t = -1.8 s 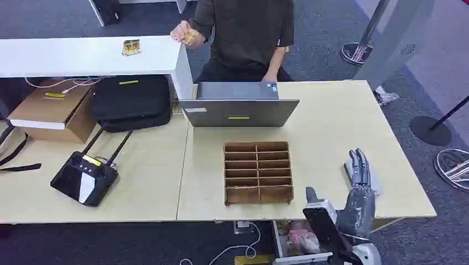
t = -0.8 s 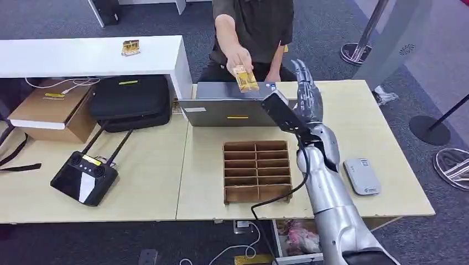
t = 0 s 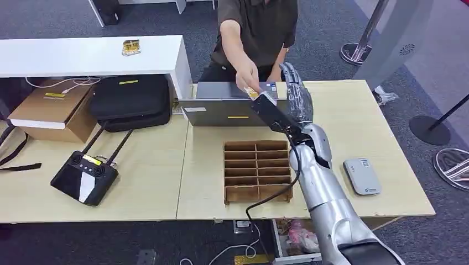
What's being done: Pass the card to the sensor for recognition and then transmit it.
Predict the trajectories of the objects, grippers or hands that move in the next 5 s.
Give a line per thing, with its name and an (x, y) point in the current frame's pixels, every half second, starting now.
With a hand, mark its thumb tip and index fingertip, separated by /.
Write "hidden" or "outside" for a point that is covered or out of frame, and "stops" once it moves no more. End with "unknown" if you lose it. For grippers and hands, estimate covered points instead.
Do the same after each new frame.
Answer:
yellow printed card: (254, 94) (259, 91) (271, 86) (297, 86) (323, 87) (351, 116) (369, 150) (370, 163) (365, 166) (359, 168) (347, 185)
robot hand: (267, 94)/(282, 65) (270, 94)/(283, 69) (278, 90)/(282, 81) (306, 90)/(311, 81) (333, 89)/(340, 82) (362, 118)/(368, 111) (380, 151)/(386, 143) (381, 163)/(386, 155) (373, 167)/(378, 157) (366, 169)/(369, 158) (355, 183)/(359, 171)
human hand on the left: (251, 87)/(259, 92) (254, 85)/(262, 89) (261, 81)/(266, 89) outside outside outside outside outside outside outside outside

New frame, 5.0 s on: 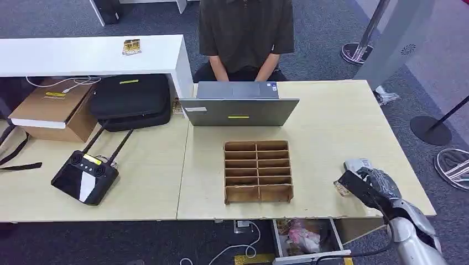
yellow printed card: (347, 185) (351, 170) (355, 155) (368, 151) (388, 171) (384, 184) (391, 173) (387, 167) (364, 172) (349, 173) (356, 161)
gray card reader: (362, 176) (362, 176) (362, 176) (362, 176) (363, 176) (356, 177) (353, 177) stops
robot hand: (355, 183)/(359, 171) (359, 169)/(363, 158) (363, 156)/(368, 145) (377, 152)/(383, 142) (397, 171)/(404, 163) (393, 183)/(400, 174) (398, 175)/(404, 166) (393, 170)/(398, 161) (373, 172)/(378, 162) (359, 172)/(364, 161) (365, 162)/(370, 152)

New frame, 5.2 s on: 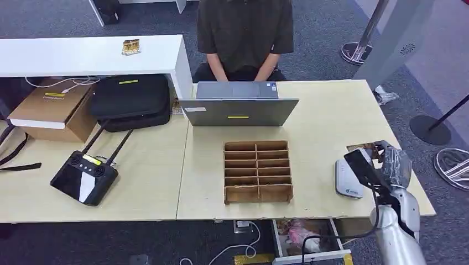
yellow printed card: (362, 152) (358, 121) (320, 98) (283, 75) (239, 57) (186, 49) (164, 45) stops
robot hand: (370, 154)/(377, 145) (366, 124)/(372, 116) (329, 101)/(334, 92) (291, 79)/(296, 68) (285, 73)/(291, 57) (325, 92)/(338, 67) (375, 143)/(397, 113) (387, 186)/(414, 153) (340, 192)/(367, 159) (304, 193)/(327, 160) (293, 193)/(313, 159)
human hand on the left: outside (249, 41)/(250, 51) (249, 47)/(253, 51) (250, 54)/(256, 51) (232, 52)/(237, 48) (189, 38)/(185, 40) (177, 40)/(168, 44) (181, 46)/(171, 48) (183, 44)/(172, 47) (186, 41)/(172, 47) (186, 41)/(171, 48)

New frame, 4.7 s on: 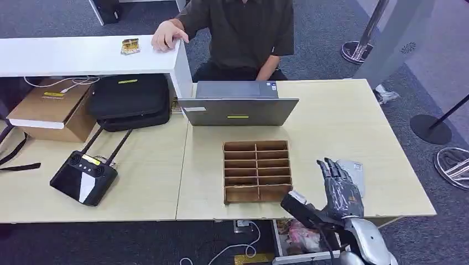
robot hand: (298, 195)/(319, 161) (291, 192)/(309, 157) (283, 191)/(299, 156) (275, 192)/(292, 161) (274, 190)/(292, 160) (270, 189)/(287, 160) (264, 189)/(282, 160) (259, 189)/(276, 160) (264, 191)/(275, 167) (271, 194)/(276, 176) (278, 196)/(277, 185)

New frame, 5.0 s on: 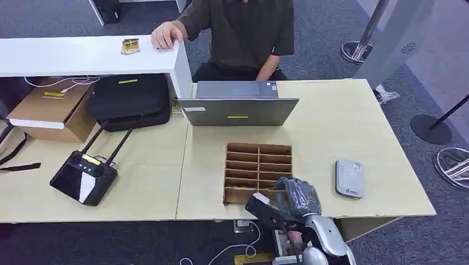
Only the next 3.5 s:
yellow printed card: (276, 192) (310, 180) (345, 167) (367, 148) (342, 101) (317, 54) (270, 15) (183, 34)
robot hand: (278, 196)/(277, 185) (316, 184)/(316, 173) (354, 171)/(354, 161) (378, 152)/(380, 141) (349, 105)/(353, 94) (320, 59)/(326, 47) (306, 49)/(322, 32) (319, 81)/(365, 48)
human hand on the left: (181, 40)/(170, 48) (180, 39)/(170, 46) (178, 39)/(169, 43) (187, 39)/(180, 43) (237, 42)/(234, 48) (287, 45)/(288, 53) (259, 16)/(262, 22) (185, 24)/(176, 21)

